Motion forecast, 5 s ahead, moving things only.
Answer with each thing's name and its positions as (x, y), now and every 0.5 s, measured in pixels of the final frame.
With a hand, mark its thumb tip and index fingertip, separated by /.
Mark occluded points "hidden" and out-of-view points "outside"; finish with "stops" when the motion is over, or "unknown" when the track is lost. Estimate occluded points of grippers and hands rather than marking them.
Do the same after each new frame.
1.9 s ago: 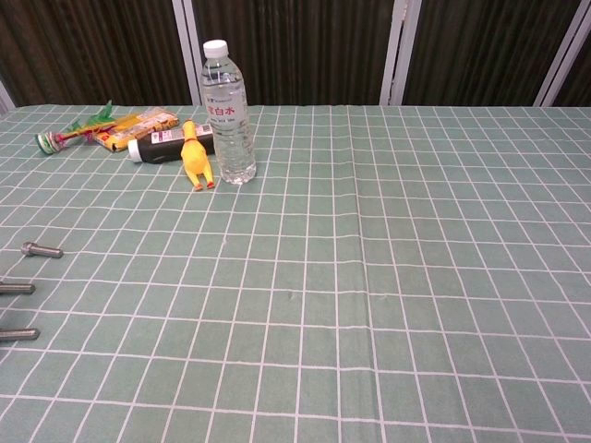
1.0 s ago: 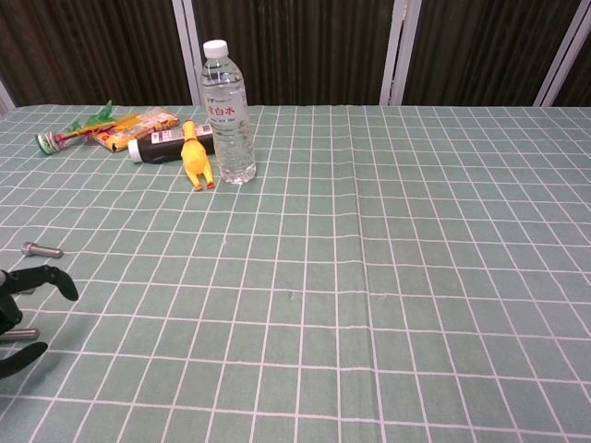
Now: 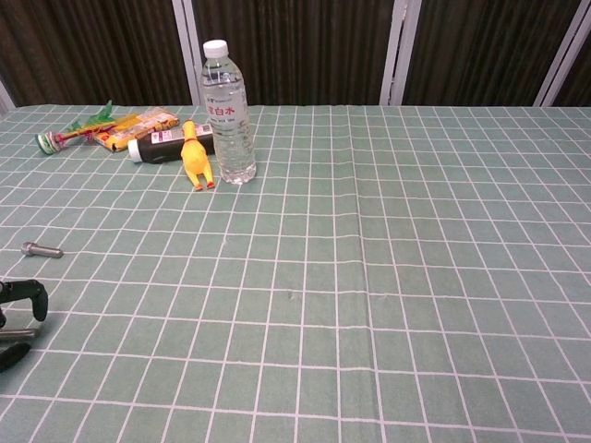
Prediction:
steel bolt: (15, 335) (15, 334) (9, 326) (3, 320) stops
five-fingered robot hand: (29, 346)/(41, 319) (31, 341)/(37, 325) (21, 332)/(23, 318) (5, 318)/(6, 305) (0, 310)/(4, 293) (0, 295)/(0, 258) (7, 270)/(22, 251) (35, 278)/(50, 254) (41, 280)/(53, 258) (36, 284)/(45, 264) (33, 291)/(42, 271)

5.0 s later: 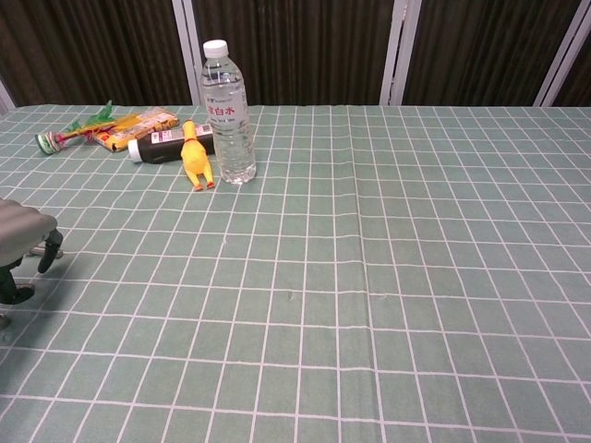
steel bolt: (13, 288) (13, 288) (13, 287) (20, 280) (40, 273) (54, 267) (38, 272) (36, 268) (29, 269) (17, 272) (9, 266)
five-fingered robot hand: (33, 291)/(42, 271) (29, 294)/(34, 278) (26, 292)/(30, 280) (31, 285)/(35, 274) (49, 277)/(53, 267) (62, 268)/(66, 257) (48, 273)/(52, 263) (45, 266)/(47, 256) (34, 264)/(36, 254) (21, 266)/(23, 256) (11, 260)/(14, 252)

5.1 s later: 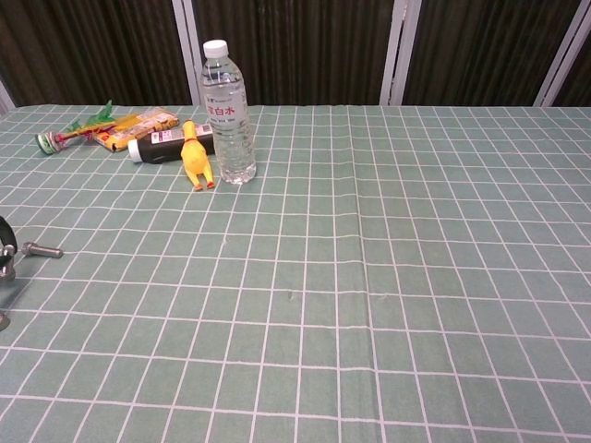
steel bolt: (7, 263) (3, 270) (1, 276) stops
five-fingered robot hand: (8, 258)/(12, 249) (1, 265)/(6, 257) (0, 269)/(1, 258) (0, 271)/(5, 254) (0, 270)/(2, 246) outside (4, 231)/(20, 196) (59, 239)/(71, 218) (68, 247)/(74, 232) (60, 253)/(65, 239) (54, 258)/(58, 246)

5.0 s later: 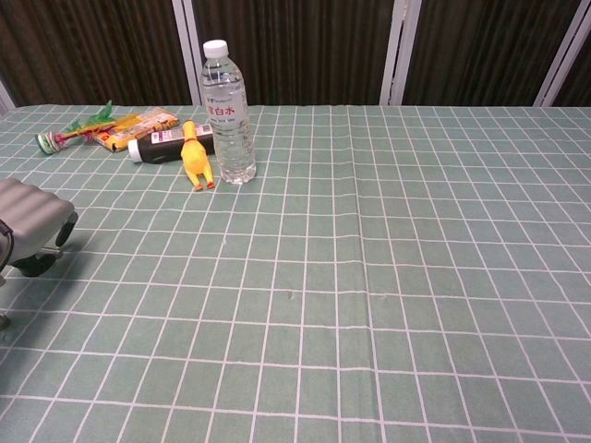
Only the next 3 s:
steel bolt: (42, 250) (42, 250) (52, 249) (62, 245) (69, 238) stops
five-fingered robot hand: (54, 258)/(58, 246) (55, 258)/(56, 248) (65, 254)/(65, 245) (71, 246)/(72, 235) (65, 236)/(64, 225) (66, 238)/(66, 227) (64, 224)/(73, 199)

